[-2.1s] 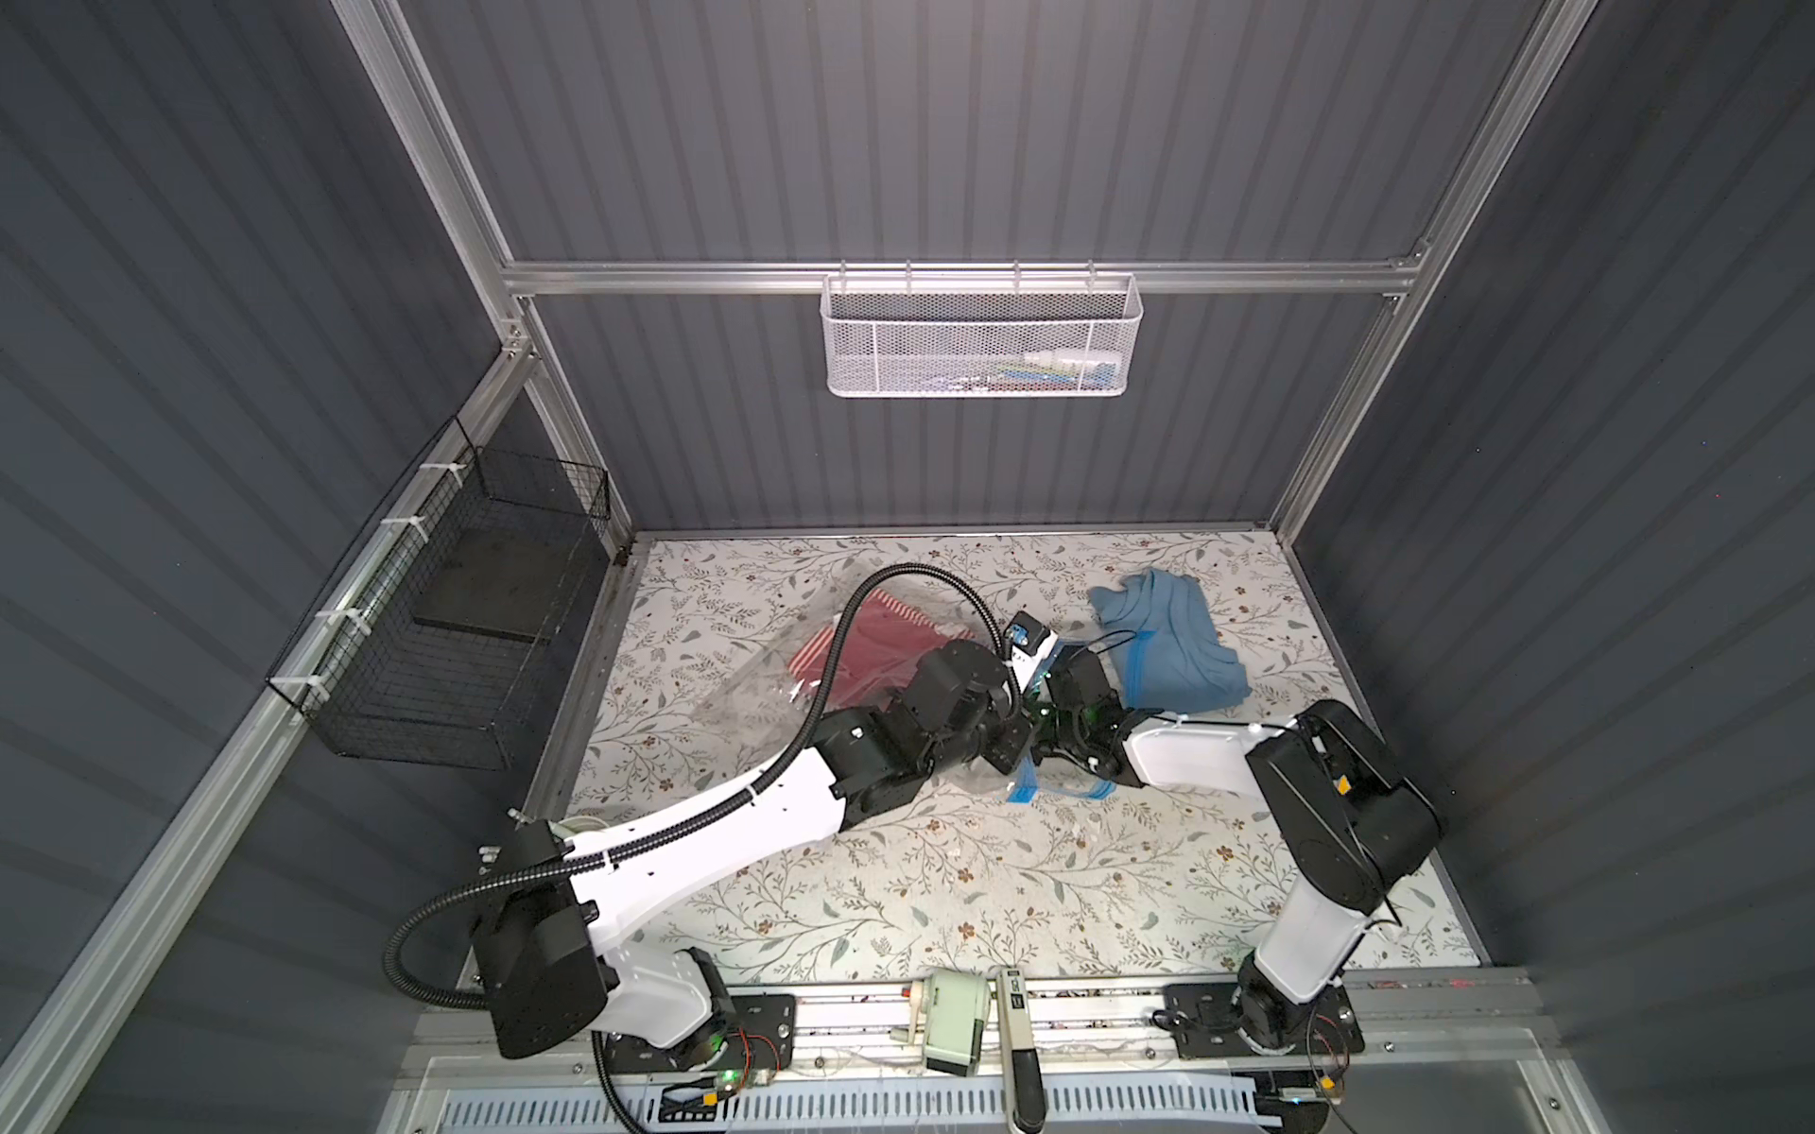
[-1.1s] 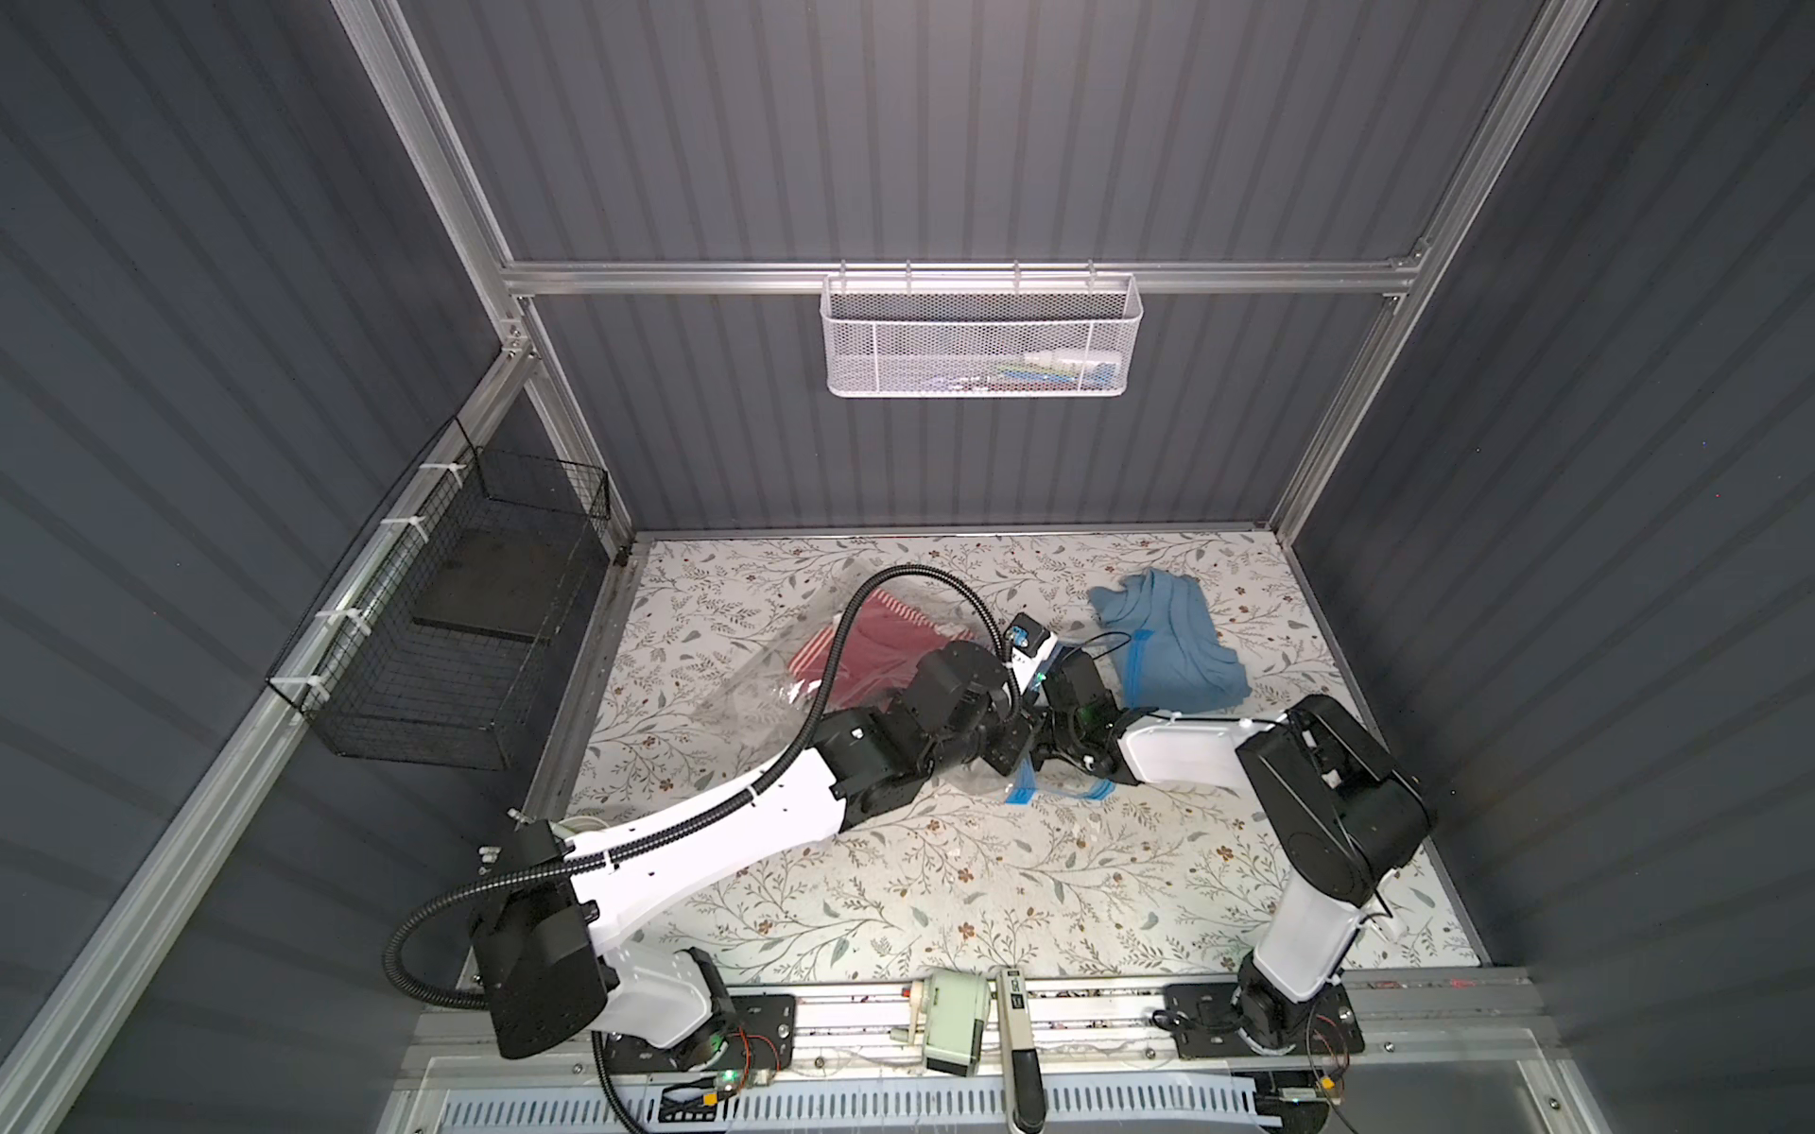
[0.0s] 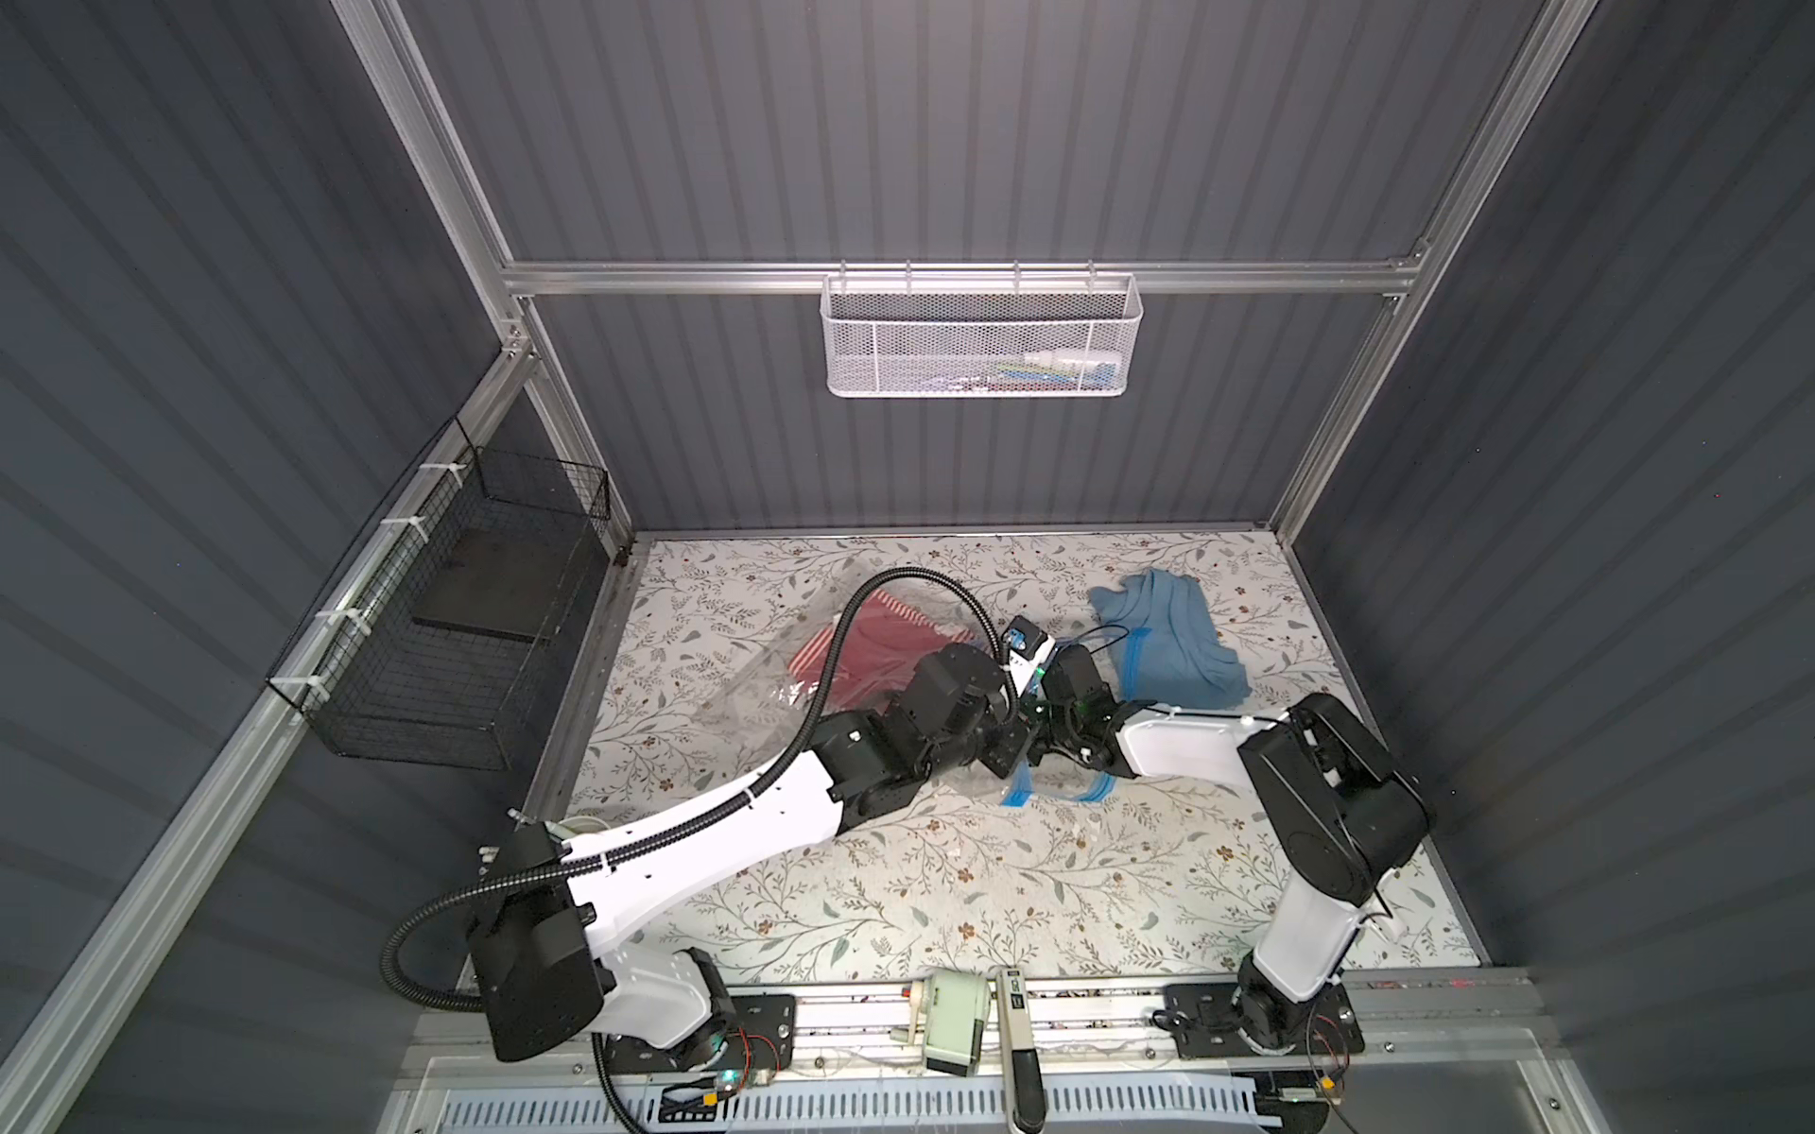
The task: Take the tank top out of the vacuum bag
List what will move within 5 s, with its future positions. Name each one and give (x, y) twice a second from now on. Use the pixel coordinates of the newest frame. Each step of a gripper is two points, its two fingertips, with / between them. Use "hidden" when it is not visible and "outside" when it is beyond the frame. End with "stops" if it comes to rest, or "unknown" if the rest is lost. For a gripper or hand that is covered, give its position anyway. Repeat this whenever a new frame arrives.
red tank top: (899, 661) (899, 661) (899, 661) (899, 661) (899, 661) (897, 665) (896, 666) (896, 666) (914, 678) (973, 712) (1014, 731)
right gripper: (984, 709)/(984, 737) (981, 709)/(981, 734) (978, 703)/(978, 729) (973, 700)/(973, 720) (980, 703)/(980, 713) (988, 710)/(988, 716) (983, 716)/(983, 722) (979, 717)/(979, 723) (1001, 715)/(1001, 721) (1029, 717)/(1029, 722) (1060, 731)/(1058, 737)

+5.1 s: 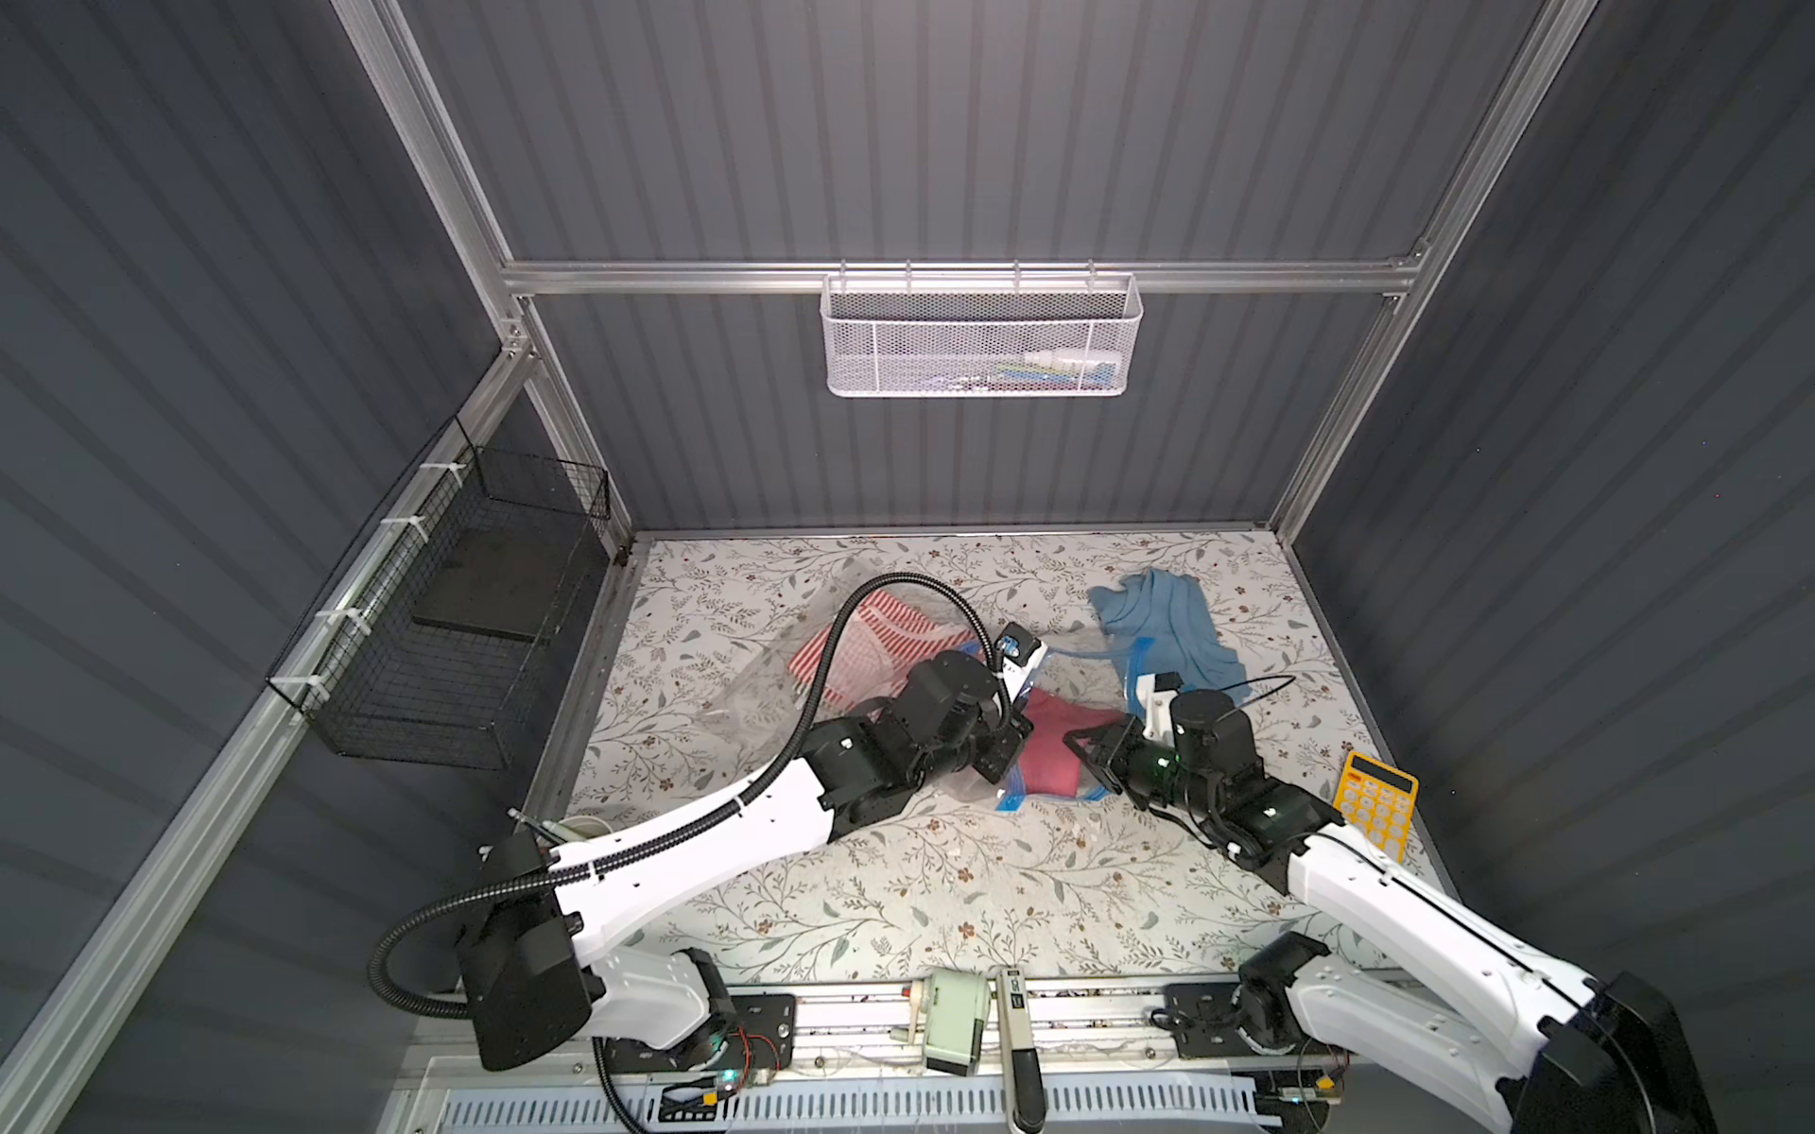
red tank top: (1021, 734) (1047, 743) (1075, 757) (1095, 771) (1098, 781) (1097, 782) (1095, 782) (1104, 779) (1135, 777) (1166, 775) (1199, 770)
right gripper: (1066, 734)/(1063, 740) (1092, 737)/(1089, 743) (1129, 748)/(1126, 754) (1143, 791)/(1140, 797) (1140, 820)/(1137, 826) (1133, 814)/(1130, 819) (1129, 801)/(1126, 806) (1149, 789)/(1146, 795) (1177, 768)/(1174, 773) (1205, 746)/(1202, 752) (1236, 721)/(1233, 726)

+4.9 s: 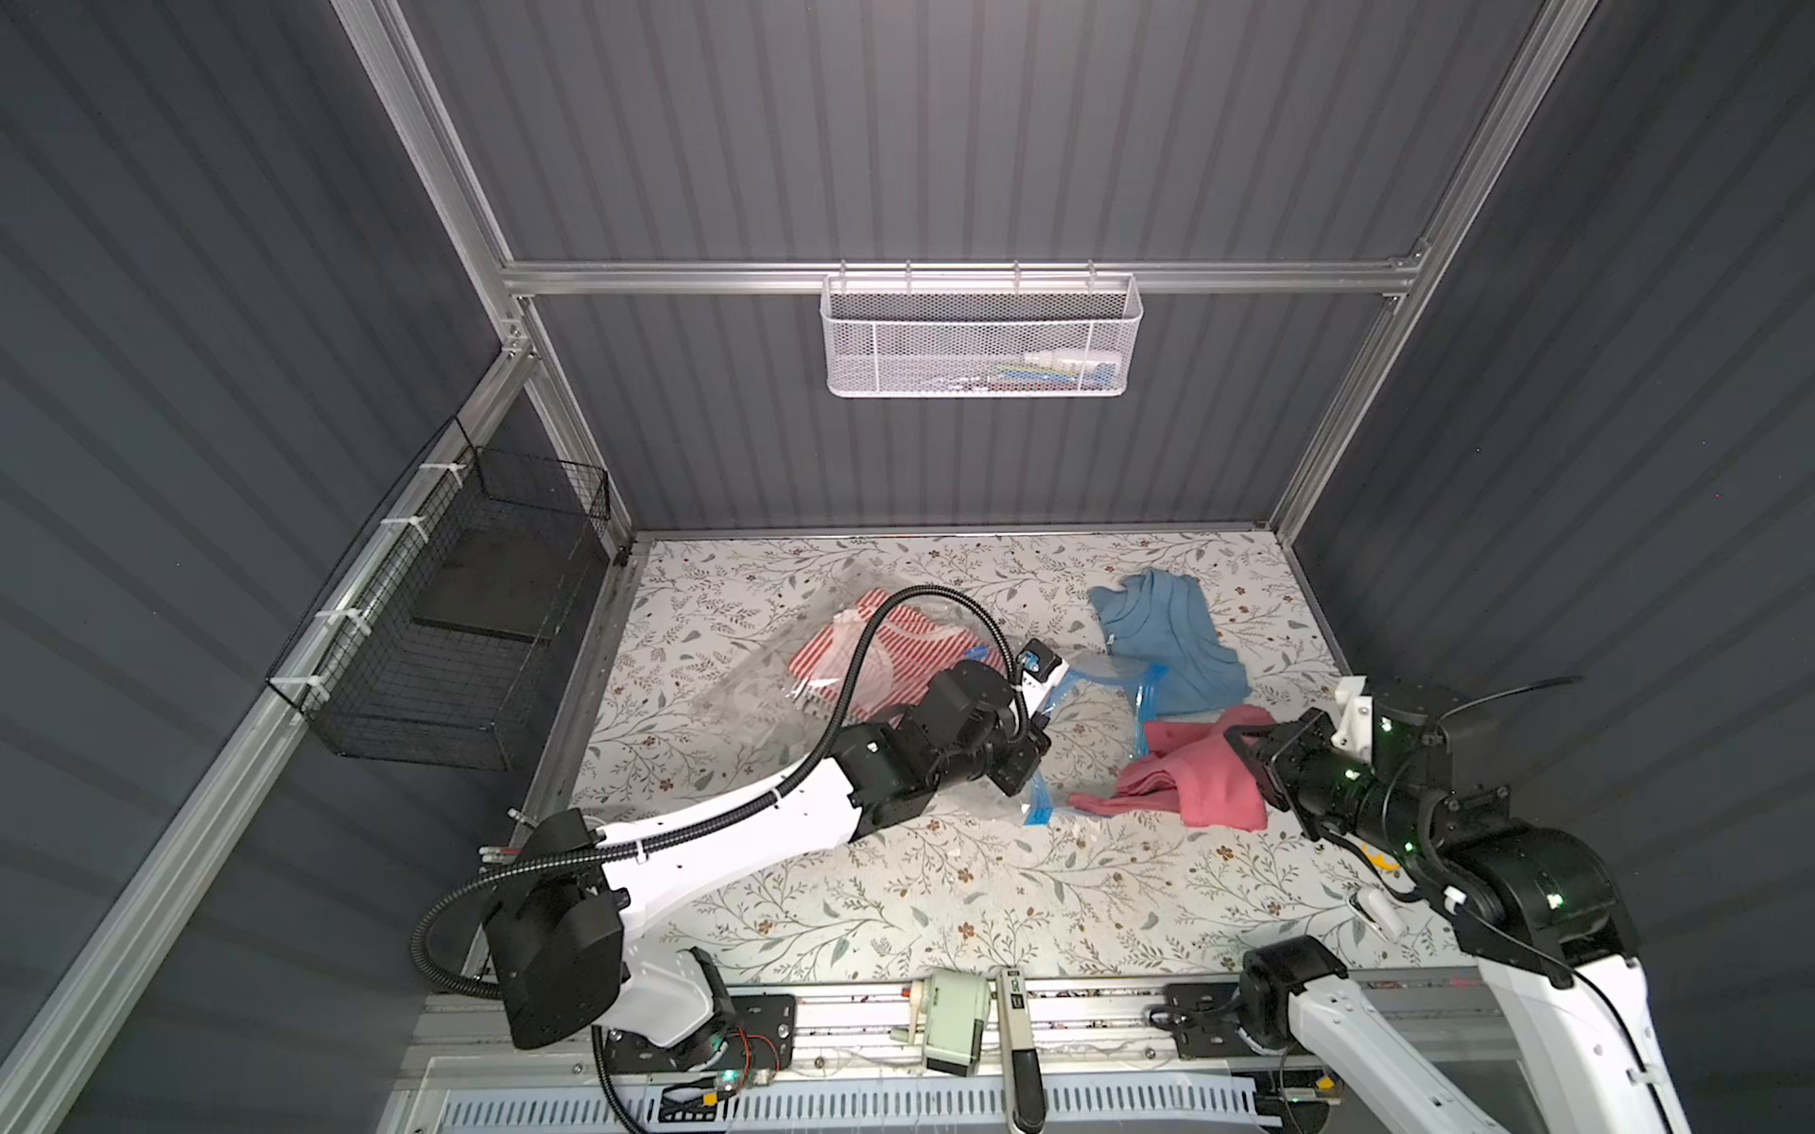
red tank top: (1191, 774) (1231, 753) (1240, 720) (1242, 687) (1238, 663) (1227, 645) (1221, 610) (1204, 568) (1185, 552) (1171, 560) (1166, 545)
left gripper: (1047, 746)/(1038, 754) (1039, 748)/(1030, 757) (1032, 749)/(1024, 758) (1023, 751)/(1014, 759) (987, 736)/(978, 745) (970, 729)/(962, 737) (972, 731)/(964, 739) (970, 733)/(961, 741) (956, 725)/(948, 734) (944, 723)/(936, 732) (942, 723)/(933, 731)
right gripper: (1228, 729)/(1225, 734) (1268, 689)/(1265, 694) (1282, 653)/(1279, 659) (1291, 617)/(1288, 622) (1288, 593)/(1285, 598) (1274, 575)/(1271, 580) (1265, 542)/(1262, 547) (1239, 503)/(1236, 509) (1213, 487)/(1210, 493) (1197, 499)/(1194, 505) (1194, 479)/(1191, 485)

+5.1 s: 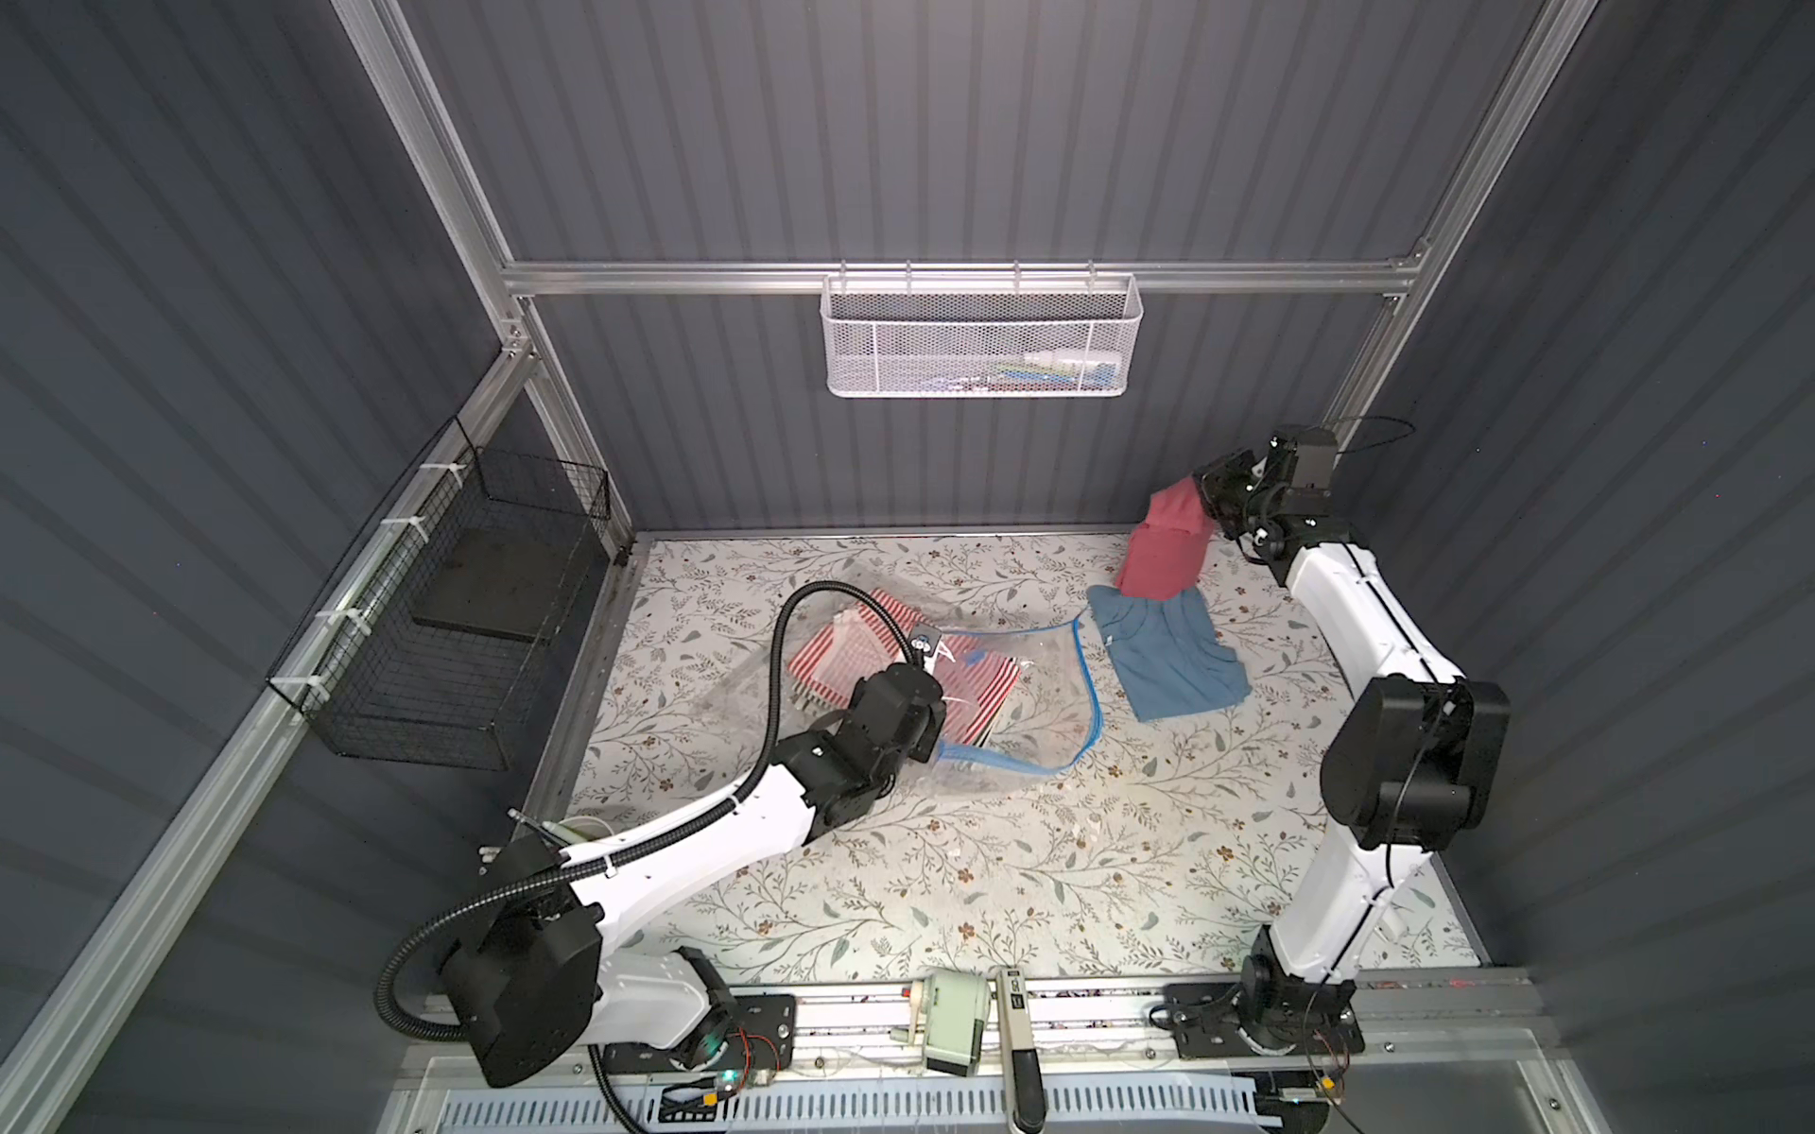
red tank top: (1166, 541) (1149, 578) (1149, 605) (1152, 626) (1156, 636) (1160, 646) (1166, 655) (1169, 655) stops
right gripper: (1194, 473)/(1191, 479) (1183, 530)/(1180, 536) (1179, 587)/(1178, 593) (1175, 636)/(1175, 642) (1176, 663)/(1176, 669) (1197, 686)/(1197, 692) (1228, 709)/(1228, 715) (1231, 711)/(1230, 717) (1268, 663)/(1264, 670) (1269, 663)/(1251, 683) (1194, 663)/(1176, 684)

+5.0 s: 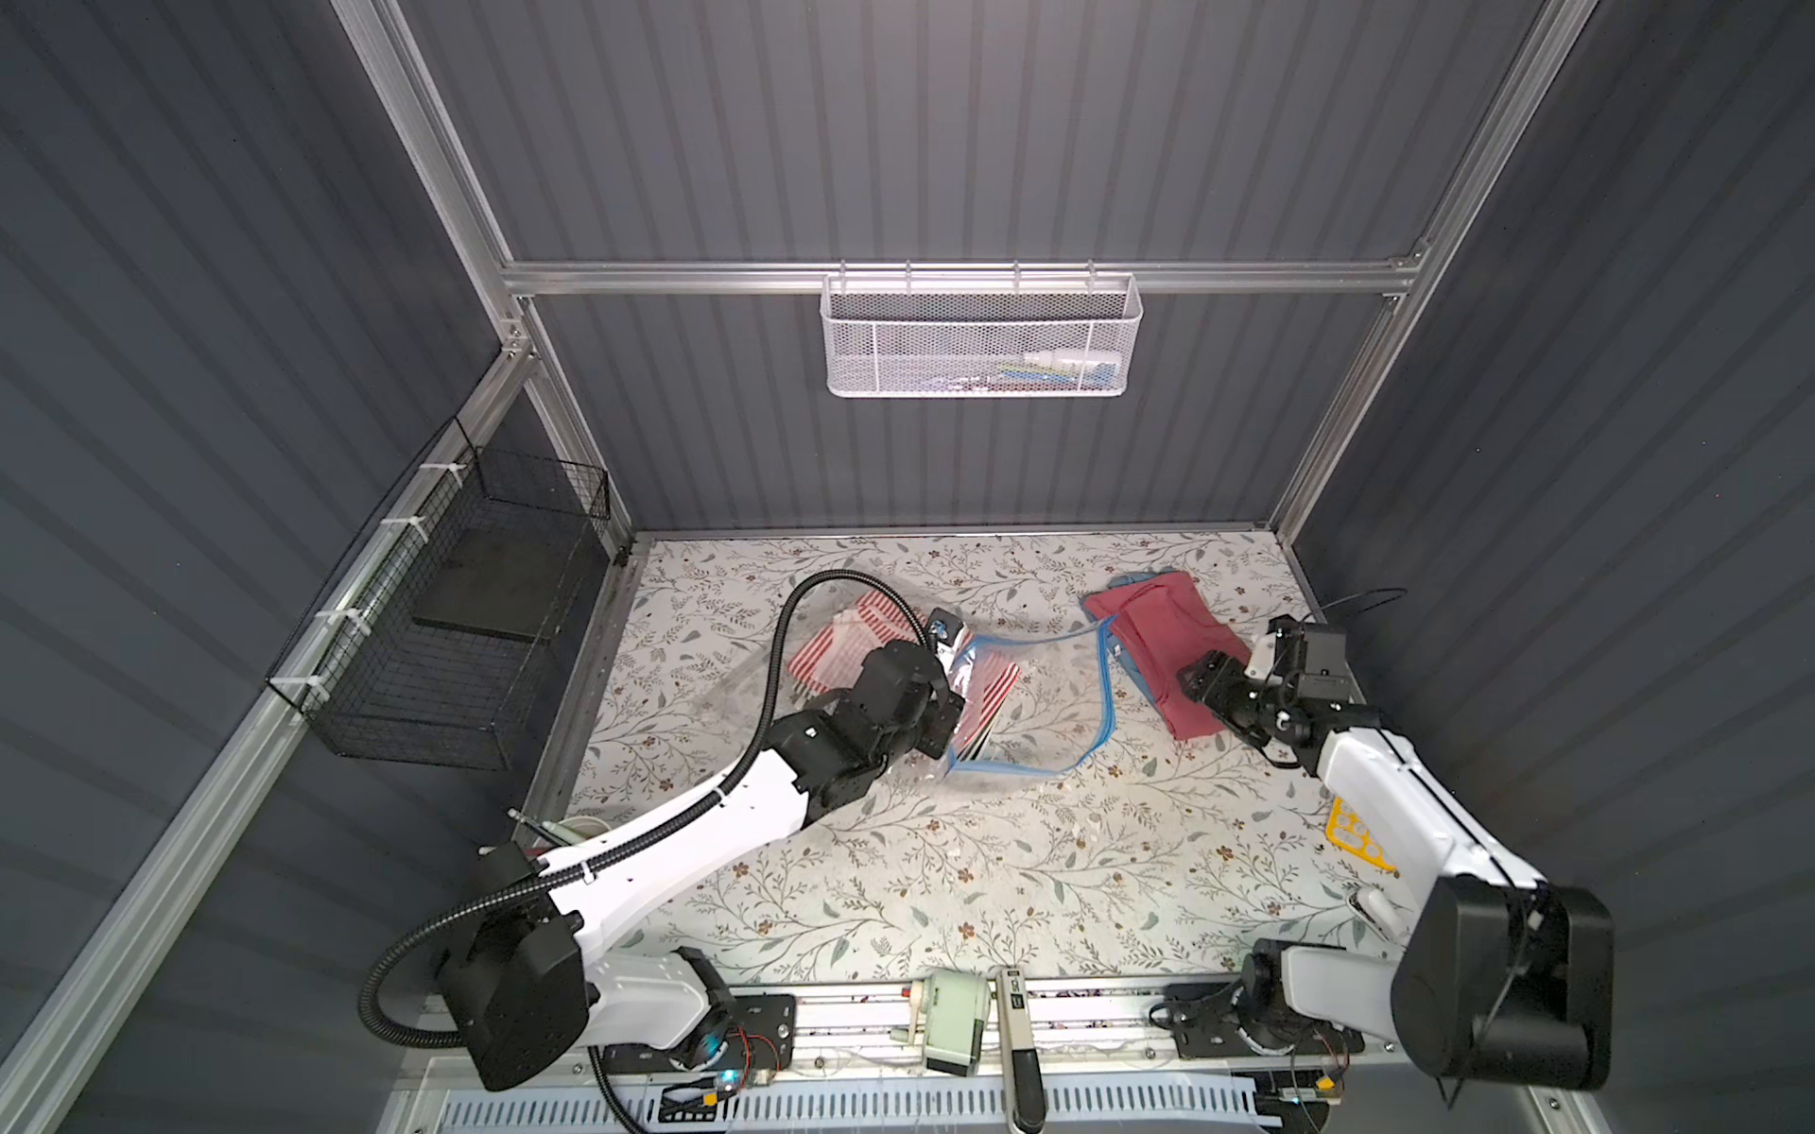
right gripper: (1200, 661)/(1180, 680) (1112, 692)/(1129, 729) (1037, 721)/(1067, 753) (1012, 732)/(1044, 763) (996, 737)/(1020, 768) (989, 730)/(1003, 764) (985, 727)/(996, 763) stops

